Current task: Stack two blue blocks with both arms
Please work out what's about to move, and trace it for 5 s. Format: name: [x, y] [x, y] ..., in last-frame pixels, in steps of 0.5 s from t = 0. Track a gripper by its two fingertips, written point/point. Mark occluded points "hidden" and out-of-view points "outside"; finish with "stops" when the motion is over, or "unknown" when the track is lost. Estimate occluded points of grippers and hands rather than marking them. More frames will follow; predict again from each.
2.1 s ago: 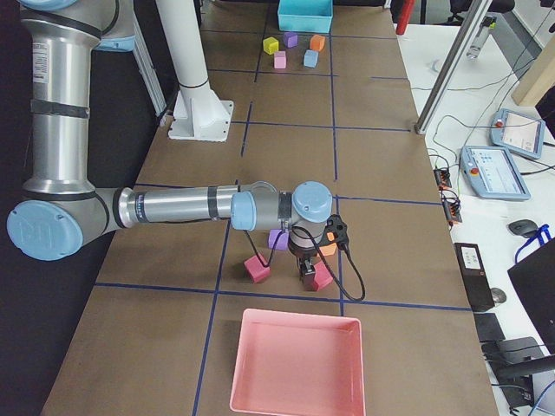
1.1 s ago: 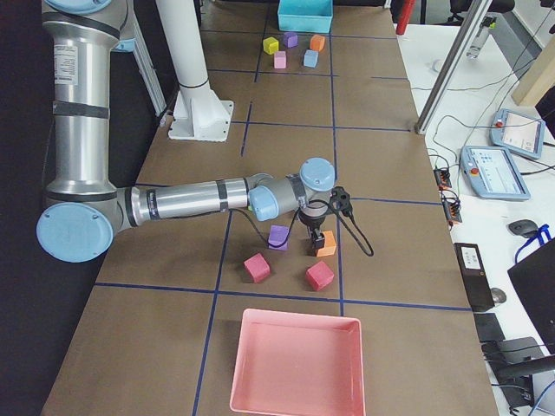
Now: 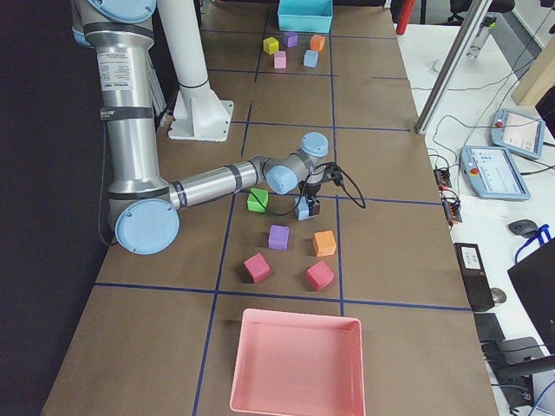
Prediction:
light blue block: [304, 208] [308, 193] [313, 178] [317, 163] [316, 137] [315, 117] stops
robot's left gripper: outside outside outside outside outside outside outside outside outside outside/[314, 3] [318, 14]/[313, 20]
robot's right gripper: [304, 195]/[312, 214] [300, 201]/[308, 219] [303, 201]/[308, 213] [314, 157]/[315, 167] [314, 122]/[313, 129] [313, 114]/[312, 122] [318, 100]/[317, 113] [339, 99]/[340, 114] [348, 159]/[359, 179] [308, 244]/[322, 272] [280, 269]/[288, 300]

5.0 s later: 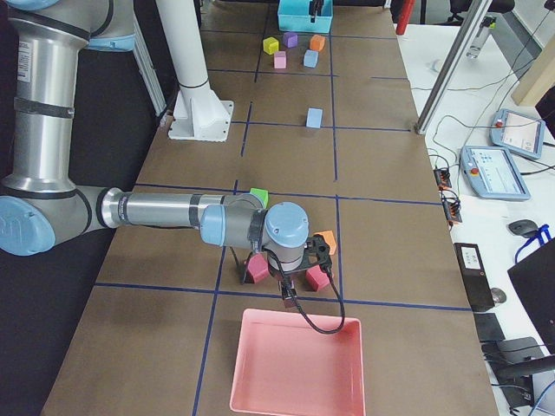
light blue block: [310, 58] [310, 58] [310, 58] [311, 59] [313, 60] [318, 68] [320, 80] [316, 95] [312, 107] stops
robot's left gripper: [318, 15]/[313, 21] [315, 37]/[308, 44] [312, 50]/[307, 57] [310, 55]/[306, 63] [310, 59]/[308, 64] [321, 63]/[318, 68] [317, 81]/[316, 86] [312, 101]/[311, 108] [310, 106]/[309, 112] stops

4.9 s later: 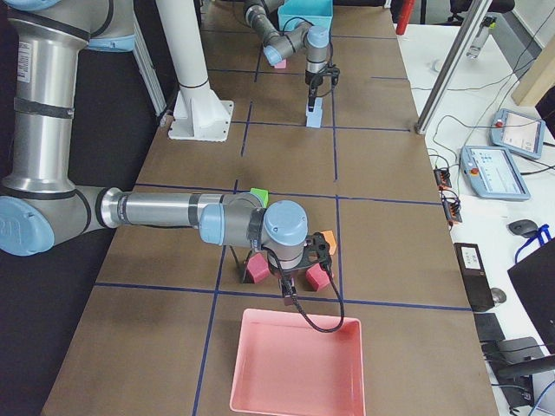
robot's left gripper: [312, 105]/[311, 113] [317, 99]/[316, 110] [326, 77]/[323, 87] [335, 34]/[328, 42] outside/[326, 4] outside/[310, 2] outside stops

